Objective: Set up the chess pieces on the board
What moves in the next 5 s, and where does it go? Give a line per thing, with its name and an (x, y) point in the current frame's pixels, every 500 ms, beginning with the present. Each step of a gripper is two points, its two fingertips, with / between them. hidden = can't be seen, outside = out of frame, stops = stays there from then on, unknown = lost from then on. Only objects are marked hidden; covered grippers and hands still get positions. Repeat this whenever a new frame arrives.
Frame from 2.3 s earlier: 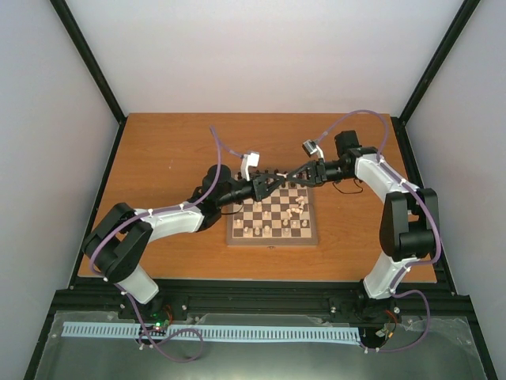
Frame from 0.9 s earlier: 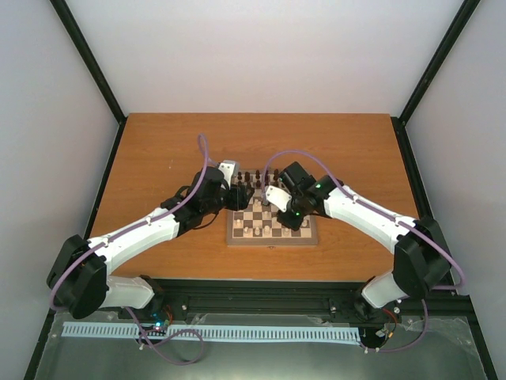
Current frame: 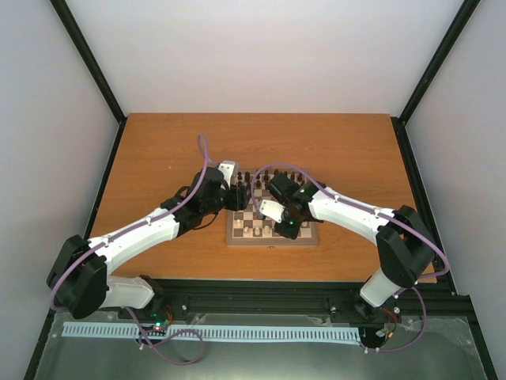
robot's left gripper: (236, 187)/(253, 190) (235, 188)/(252, 191) (235, 188)/(252, 191) (238, 195)/(253, 198) (245, 197)/(256, 200) (249, 196)/(260, 198) (248, 199)/(257, 201) (250, 199)/(255, 200) (245, 203)/(254, 206) (246, 204)/(251, 206) (247, 210)/(251, 211)
robot's right gripper: (281, 231)/(283, 227) (281, 233)/(282, 228) (279, 233)/(281, 226) (286, 214)/(291, 204) (290, 211)/(296, 202) stops

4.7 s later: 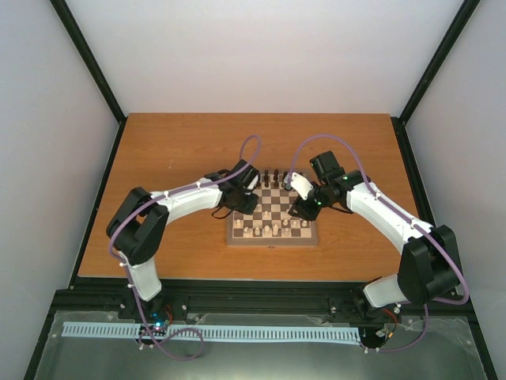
robot's left gripper: (247, 205)/(251, 207) (248, 216)/(252, 217) (249, 221)/(252, 223) (246, 221)/(251, 223) (248, 213)/(256, 217) (253, 203)/(263, 208) (257, 204)/(261, 206) (250, 199)/(254, 200) (232, 223)/(235, 224) (236, 227)/(240, 228) (236, 229)/(241, 230)

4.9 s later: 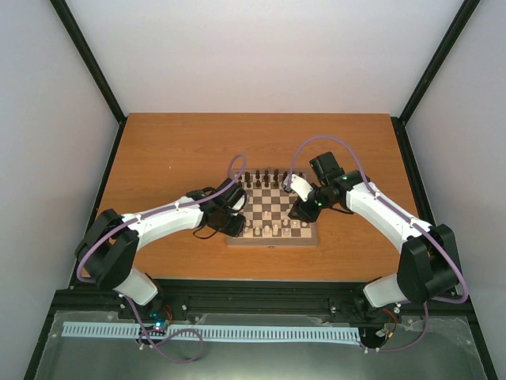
white chess pawn: (266, 215) (266, 215) (266, 215) (266, 215) (266, 215) (265, 216) (262, 219) (258, 222) stops
robot's left gripper: (236, 228)/(240, 230) (235, 228)/(243, 231) (227, 195)/(247, 203) (191, 167)/(222, 172) (178, 163)/(211, 168) (178, 163)/(211, 168) (179, 163)/(212, 169) (180, 164)/(213, 169) (181, 164)/(214, 170) (182, 165)/(215, 171) (189, 168)/(220, 175)
robot's right gripper: (290, 216)/(296, 206) (290, 216)/(296, 206) (286, 210)/(291, 201) (275, 211)/(279, 202) (264, 214)/(266, 208) (264, 212)/(265, 210) (257, 221)/(258, 219) (257, 221)/(257, 219) (255, 224)/(257, 219) (262, 208)/(264, 203) (304, 193)/(307, 189)

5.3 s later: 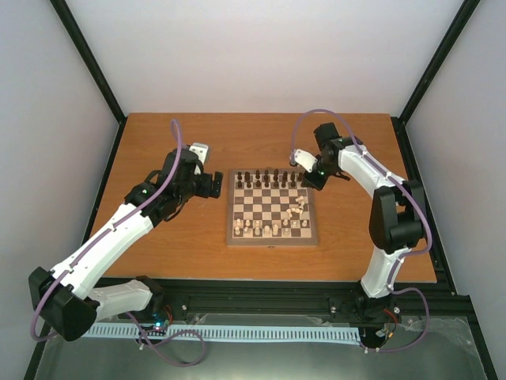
white chess pawn: (300, 199) (300, 199) (300, 199) (300, 199) (300, 199) (300, 200) (294, 198) (284, 195) (279, 192) (277, 190) (276, 188)
robot's left gripper: (191, 169)/(222, 176) (191, 168)/(222, 176) (191, 169)/(222, 176) (192, 169)/(223, 177) (192, 169)/(223, 177) (193, 169)/(223, 177) (203, 173)/(230, 181) (241, 181)/(255, 181) (265, 184)/(273, 182) (274, 186)/(280, 184) (276, 184)/(280, 182)
robot's right gripper: (304, 186)/(306, 182) (300, 196)/(301, 192) (301, 199)/(301, 194) (301, 202)/(301, 195) (299, 203)/(299, 195) (299, 202)/(300, 198) (293, 201)/(294, 198) (283, 194)/(283, 192) (279, 193)/(279, 190) (278, 193)/(279, 190) (276, 190)/(277, 187)

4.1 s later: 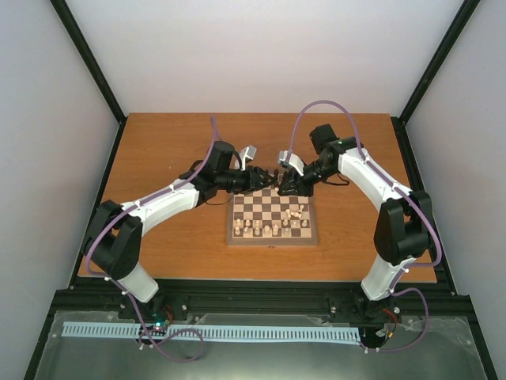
white chess pawn: (278, 192) (277, 190) (276, 188) (275, 185) hidden hidden (269, 220) hidden hidden hidden hidden
robot's left gripper: (268, 184)/(275, 181) (275, 186)/(280, 184) (276, 184)/(280, 182) (276, 182)/(279, 180) (270, 191)/(273, 191) (263, 204)/(266, 205) (268, 212)/(271, 214) (270, 217)/(273, 219) (269, 218)/(273, 221) (269, 217)/(274, 221) (267, 214)/(276, 220)
robot's right gripper: (279, 193)/(279, 190) (278, 192)/(279, 189) (276, 189)/(277, 187) (274, 188)/(276, 185) (288, 189)/(293, 183) (291, 193)/(297, 187) (291, 194)/(297, 188) (291, 194)/(297, 188) (291, 195)/(297, 189) stops

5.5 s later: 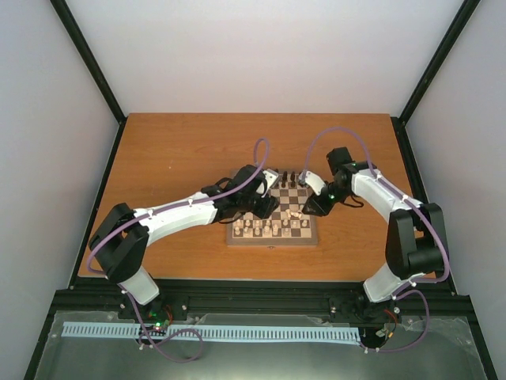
white chess pawn: (296, 215) (296, 215) (295, 214) (294, 211) (292, 203) (288, 199) (287, 199) (292, 205) (297, 211) hidden hidden
robot's left gripper: (267, 198)/(279, 206) (265, 196)/(278, 204) (264, 197)/(277, 204) (264, 197)/(277, 204) (267, 191)/(277, 191) (282, 196)/(288, 194) (288, 195)/(290, 194) (283, 197)/(286, 197) (296, 214)/(298, 216) (303, 224)/(305, 226) (298, 226)/(300, 229)
robot's right gripper: (303, 212)/(307, 207) (299, 217)/(301, 212) (296, 218)/(299, 213) (296, 214)/(297, 211) (293, 203)/(294, 200) (289, 199)/(291, 196) (288, 199)/(290, 196) (309, 190)/(315, 184) (324, 175)/(333, 171) stops

